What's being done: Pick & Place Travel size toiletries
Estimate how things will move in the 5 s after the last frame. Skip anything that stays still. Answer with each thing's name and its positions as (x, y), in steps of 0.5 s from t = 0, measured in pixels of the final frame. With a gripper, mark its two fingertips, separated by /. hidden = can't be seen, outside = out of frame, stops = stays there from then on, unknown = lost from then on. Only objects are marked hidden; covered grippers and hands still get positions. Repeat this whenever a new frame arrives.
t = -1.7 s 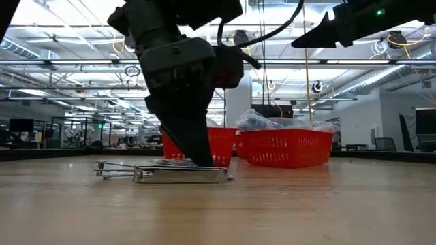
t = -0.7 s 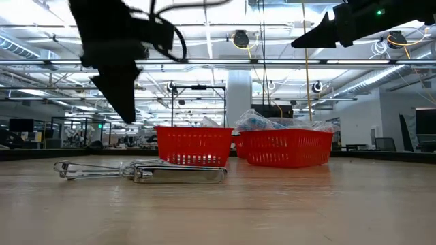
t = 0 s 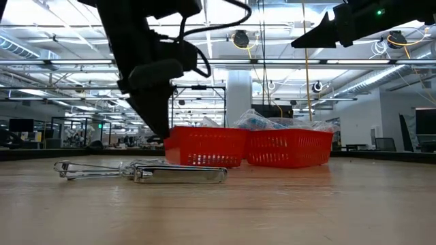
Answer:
plastic-wrapped nail clipper: (151, 165) (150, 165) (149, 165) (157, 164) (147, 140) (167, 110) (190, 87) (192, 92) (193, 104) hidden hidden
robot's left gripper: (163, 135)/(167, 137) (148, 140)/(142, 143) (152, 170)/(143, 173) (150, 180)/(143, 183) (140, 158)/(138, 158) (173, 79)/(173, 78) (193, 90)/(196, 88) (195, 93)/(198, 91) (196, 110)/(200, 108) (189, 116)/(199, 107) (181, 107)/(183, 83)

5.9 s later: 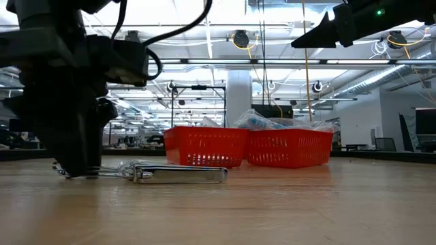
silver nail clipper: (91, 169) (94, 169) (97, 169) (101, 142) (105, 115) (107, 99) (115, 82) (132, 70) (147, 71) (158, 73) (178, 85)
robot's left gripper: (98, 177)/(86, 178) (86, 189)/(79, 193) (85, 191)/(82, 193) (90, 190)/(87, 192) (102, 171)/(100, 173) (94, 114)/(92, 113) (114, 78)/(113, 77) (135, 75)/(135, 74) (157, 71)/(157, 69) (163, 81)/(163, 80) (180, 81)/(180, 80)
robot's right gripper: (296, 44)/(300, 44) (296, 44)/(300, 44) (296, 44)/(300, 44) (296, 44)/(300, 44) (296, 43)/(300, 44) (296, 43)/(300, 44) (296, 45)/(300, 46) (291, 53)/(296, 52) (299, 42)/(297, 47) (303, 47)/(298, 56) (316, 49)/(313, 56)

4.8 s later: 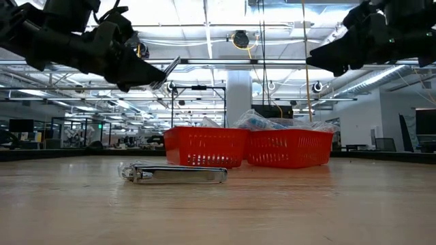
silver nail clipper: (166, 73) (197, 103) (199, 122) hidden hidden hidden hidden hidden hidden hidden hidden
robot's left gripper: (168, 77)/(168, 76) (198, 105)/(198, 105) (197, 126)/(198, 125) (196, 123)/(201, 120) (196, 68)/(193, 52) (169, 109)/(160, 98) (164, 160)/(160, 162) (143, 168)/(140, 175) (149, 170)/(139, 177) (149, 175)/(146, 176) (145, 171)/(142, 172)

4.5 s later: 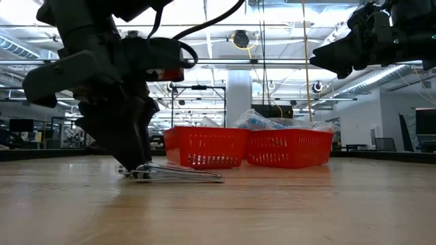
plastic-wrapped nail clipper: (157, 171) (153, 167) (164, 139) (198, 73) (195, 89) (192, 106) (193, 117) (196, 126) hidden hidden hidden
robot's left gripper: (149, 175)/(146, 176) (145, 171)/(142, 172) (163, 141)/(161, 141) (197, 78)/(198, 78) (199, 100)/(200, 99) (190, 109)/(192, 109) (190, 110)/(192, 109) (194, 131)/(196, 131) (197, 133)/(199, 133) (193, 134)/(203, 132) (197, 104)/(206, 95)

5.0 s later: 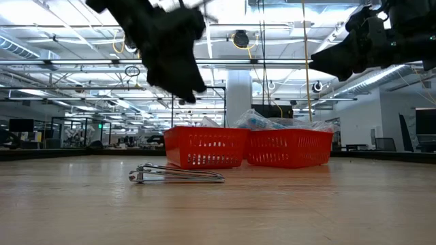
silver nail clipper: (176, 175) (176, 175) (176, 175) (176, 175) (176, 175) (176, 174) (181, 132) (196, 77) (199, 91) (194, 119) hidden
robot's left gripper: (197, 104)/(206, 95) (191, 56)/(193, 40) (169, 133)/(160, 134) (170, 163)/(160, 173) (164, 176)/(153, 186) (157, 181)/(156, 182) (165, 152)/(164, 153) (193, 66)/(193, 66) (194, 97)/(195, 97) (188, 123)/(190, 123) (193, 126)/(196, 125)

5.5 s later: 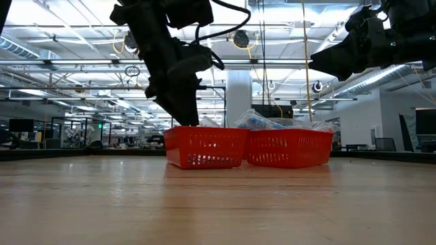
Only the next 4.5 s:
robot's left gripper: (191, 126)/(198, 125) (170, 79)/(170, 72) (160, 36)/(158, 25) (141, 47)/(138, 38) (123, 66)/(120, 57) (116, 65)/(112, 56) (114, 66)/(110, 57) (112, 74)/(107, 65) (113, 78)/(108, 69) (113, 77)/(108, 69)
robot's right gripper: (314, 55)/(312, 62) (314, 55)/(312, 62) (313, 57)/(312, 64) (313, 58)/(312, 65) (313, 58)/(312, 65) (313, 58)/(312, 65) (313, 58)/(312, 65) (313, 59)/(312, 66) (320, 58)/(318, 65) (334, 54)/(331, 61)

